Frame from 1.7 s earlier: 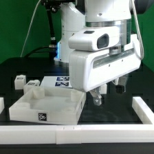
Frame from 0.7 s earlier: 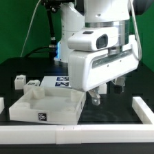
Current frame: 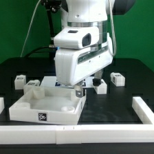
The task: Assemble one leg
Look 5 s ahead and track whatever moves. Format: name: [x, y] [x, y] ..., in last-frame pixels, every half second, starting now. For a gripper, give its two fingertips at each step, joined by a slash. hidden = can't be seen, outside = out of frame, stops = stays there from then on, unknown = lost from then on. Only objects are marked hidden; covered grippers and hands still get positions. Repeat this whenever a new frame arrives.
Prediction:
white square tabletop: [50, 105] [50, 105] [50, 105] [50, 105] [50, 105] [50, 105] [49, 105] [48, 105] [55, 105] [80, 106] [86, 107]
gripper: [82, 95]/[95, 86] [81, 94]/[93, 86] [64, 90]/[72, 81] [59, 90]/[67, 82] [61, 95]/[67, 87] [58, 98]/[64, 90] [60, 95]/[62, 93] [61, 94]/[61, 94] [64, 95]/[64, 94] [83, 96]/[83, 95] [89, 97]/[89, 97]

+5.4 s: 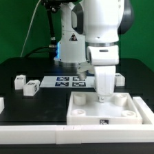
white square tabletop: [103, 110] [106, 110] [107, 112] [108, 113] stops
gripper: [103, 100]/[103, 99] [104, 100]/[104, 100] [105, 101]/[104, 101] [104, 102]/[104, 102] [105, 106]/[103, 98] [105, 107]/[103, 96] [106, 87]/[107, 79] [102, 88]/[111, 81] [108, 81]/[128, 79] [108, 81]/[128, 79] [106, 75]/[125, 75]

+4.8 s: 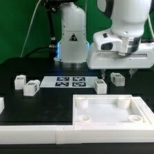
white table leg with tags: [118, 79] [118, 79] [118, 79] [118, 79] [117, 79] [116, 76] [117, 71] [116, 64] [118, 66] [123, 67] [124, 66]
gripper: [107, 78]/[126, 77] [105, 74]/[123, 75] [110, 73]/[128, 73] [108, 78]/[126, 79] [110, 79]/[124, 79] [113, 79]/[121, 79] [114, 74]/[122, 74] [113, 63]/[121, 63] [115, 67]/[124, 67] [121, 63]/[130, 63] [120, 62]/[130, 61]

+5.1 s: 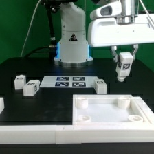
white table leg with tags: [124, 66] [130, 73] [134, 75] [135, 78] [135, 82] [134, 88] [137, 97] [138, 100] [137, 102] [136, 104] [136, 104]
gripper: [120, 60]/[130, 60] [125, 69]/[137, 68] [127, 70]/[139, 69] [128, 72]/[139, 70] [129, 77]/[141, 76] [127, 82]/[138, 81] [129, 90]/[141, 88] [130, 96]/[142, 95] [130, 98]/[142, 97] [124, 99]/[148, 96] [122, 97]/[149, 94]

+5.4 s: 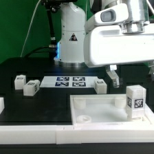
gripper: [121, 87]/[148, 83] [119, 88]/[147, 84] [122, 91]/[150, 86] [124, 96]/[151, 91] [131, 95]/[144, 92] [131, 94]/[145, 95] [135, 92]/[146, 97] [127, 91]/[153, 100] [127, 95]/outside [128, 99]/[152, 92] [134, 98]/[146, 94]

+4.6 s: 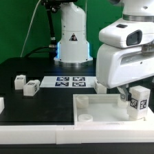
gripper: [128, 100]/[151, 92] [134, 97]/[145, 94] [131, 96]/[145, 96] [132, 95]/[145, 99] [130, 93]/[149, 100] [126, 96]/outside [128, 100]/[153, 94] [131, 100]/[146, 95] [131, 99]/[144, 98] [131, 96]/[144, 100] [132, 96]/[144, 101]

